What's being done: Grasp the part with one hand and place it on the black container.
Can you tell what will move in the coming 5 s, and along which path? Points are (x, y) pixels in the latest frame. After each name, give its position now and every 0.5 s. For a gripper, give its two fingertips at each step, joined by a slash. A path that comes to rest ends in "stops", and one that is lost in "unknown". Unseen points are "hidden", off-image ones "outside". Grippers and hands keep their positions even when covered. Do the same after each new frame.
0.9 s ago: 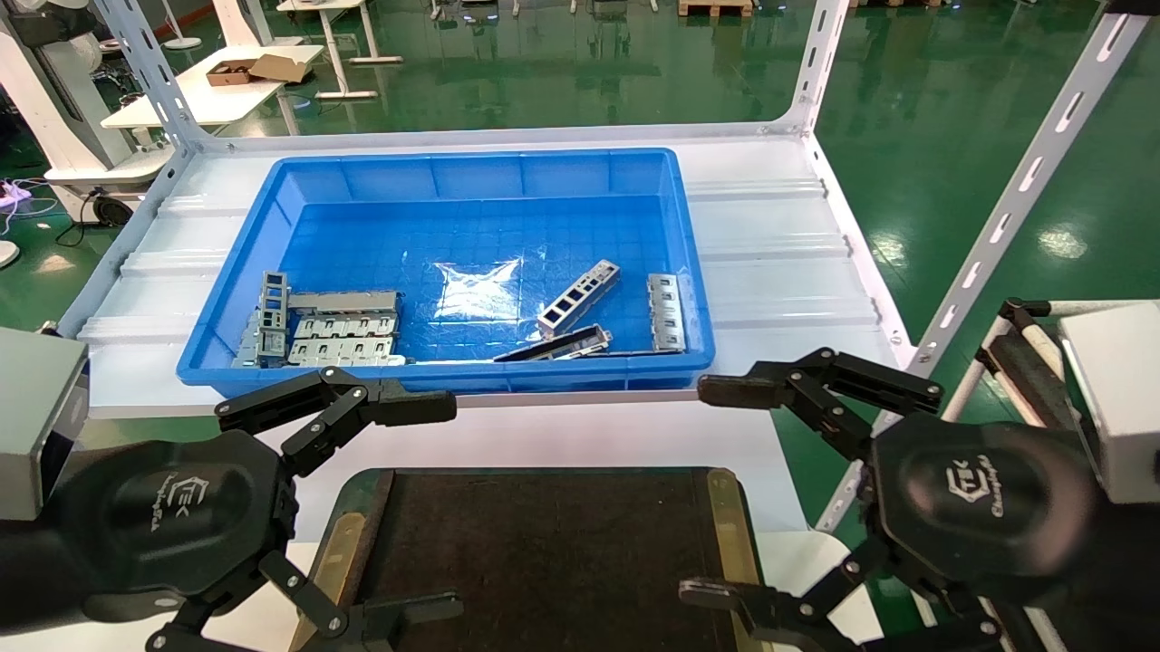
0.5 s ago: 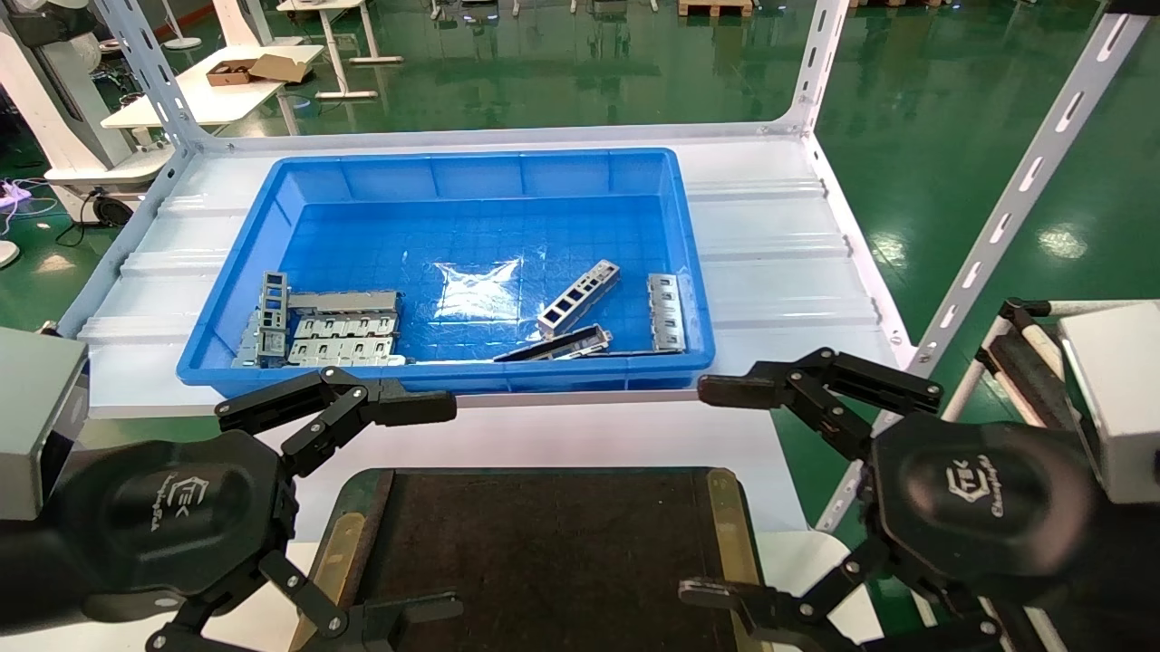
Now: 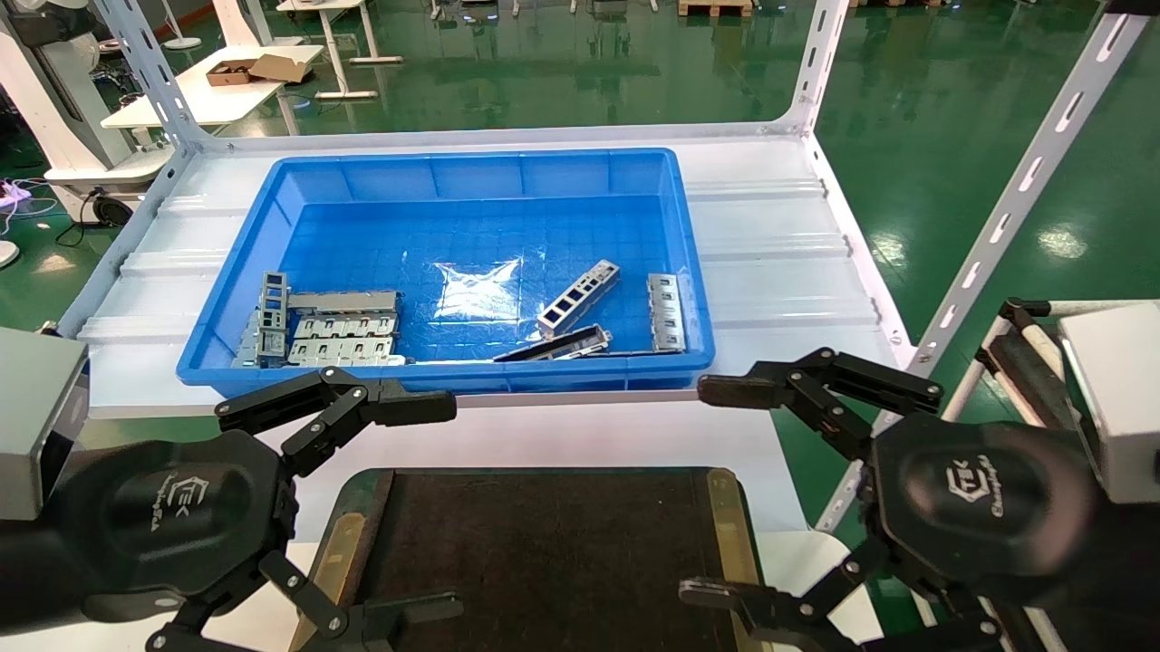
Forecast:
robot's left gripper: (388, 582)/(397, 415) (388, 582)/(397, 415) (388, 582)/(397, 415) (390, 577)/(399, 411) (448, 473)/(433, 343) (540, 340)/(501, 258) (600, 286)/(552, 235) (610, 273)/(559, 235) (585, 287)/(533, 257) (581, 298)/(537, 273) (578, 292)/(553, 279)
robot's right gripper: (707, 563)/(715, 408) (707, 563)/(715, 408) (707, 563)/(715, 408) (707, 563)/(715, 408) (707, 563)/(715, 408) (707, 563)/(715, 408) (707, 563)/(715, 408) (707, 563)/(715, 408) (706, 562)/(715, 409) (697, 548)/(706, 417) (683, 514)/(690, 440)

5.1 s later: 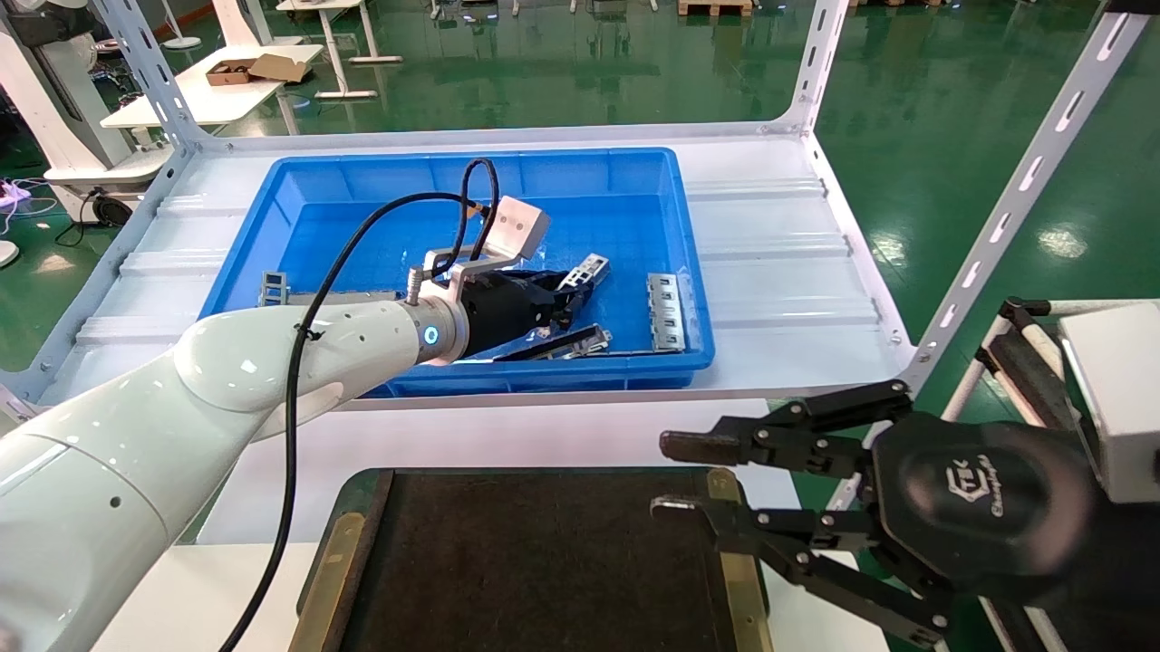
silver metal bracket: (569, 293) (577, 268) (588, 260) (602, 346) (580, 523) (565, 575) (564, 542) (562, 544) (568, 554) (571, 560) (575, 566)
robot's left gripper: (577, 289)/(556, 278) (574, 258)/(562, 252) (591, 242)/(580, 234) (596, 330)/(586, 318) (571, 512)/(562, 499) (565, 555)/(553, 550) (561, 529)/(550, 529) (556, 534)/(544, 535) (561, 545)/(549, 546) (566, 553)/(554, 554) (575, 547)/(557, 547)
robot's right gripper: (682, 506)/(687, 447) (679, 483)/(681, 467) (679, 479)/(680, 471) (679, 479)/(680, 471) (679, 479)/(680, 471) (679, 479)/(680, 471) (679, 479)/(680, 471) (679, 479)/(680, 471) (679, 479)/(680, 471) (679, 479)/(680, 471) (679, 489)/(682, 461)

